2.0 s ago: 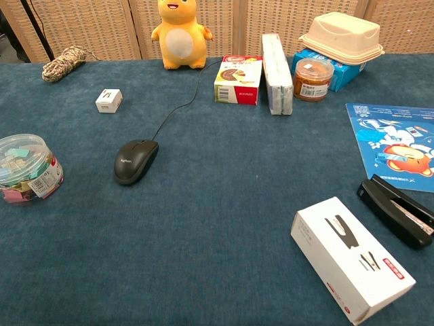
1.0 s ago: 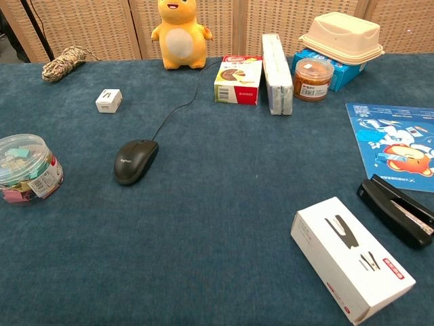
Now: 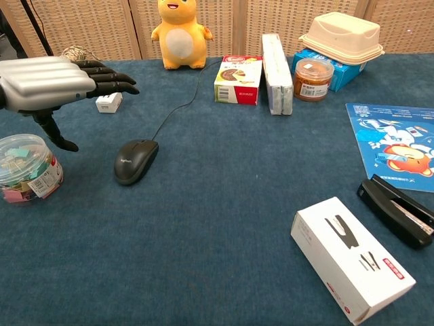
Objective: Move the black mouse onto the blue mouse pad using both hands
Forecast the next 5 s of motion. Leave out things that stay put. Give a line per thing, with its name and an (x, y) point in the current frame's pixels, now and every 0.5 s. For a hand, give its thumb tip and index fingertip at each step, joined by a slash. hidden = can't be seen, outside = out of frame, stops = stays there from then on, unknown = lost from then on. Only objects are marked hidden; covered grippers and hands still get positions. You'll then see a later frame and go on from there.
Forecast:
black wired mouse: (136, 162) (137, 161) (138, 161) (140, 160) (143, 148) (195, 123) (249, 131) (264, 145) (260, 153) stops
left hand: (77, 149)/(138, 92) (102, 160)/(163, 109) (117, 171)/(177, 128) (122, 174)/(161, 152) (128, 167)/(164, 141) (179, 141)/(215, 115) (231, 149)/(266, 124) (228, 140)/(270, 102) (178, 97)/(236, 33) (73, 59)/(119, 0) outside

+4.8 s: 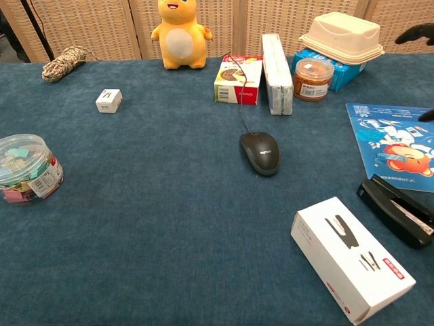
black wired mouse: (260, 153) (260, 153) (260, 153) (262, 153) (272, 145) (274, 145) (277, 132) (330, 86) (405, 88) (430, 117) (431, 132)
right hand: (419, 120)/(397, 42) (306, 130)/(290, 58) (242, 146)/(232, 79) (235, 164)/(229, 99) (263, 162)/(264, 96) (264, 159)/(267, 115) (265, 144)/(270, 114) (315, 98)/(325, 66) (391, 96)/(408, 69) (420, 123)/(433, 100) (419, 137)/(433, 113)

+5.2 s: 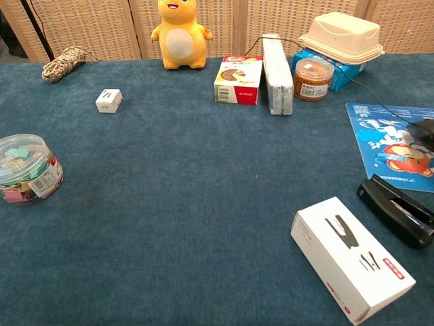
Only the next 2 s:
black wired mouse: (429, 137) (422, 145) stops
right hand: (416, 141)/(433, 117) (408, 149)/(429, 128) (408, 153)/(431, 122) (410, 147)/(433, 115) outside

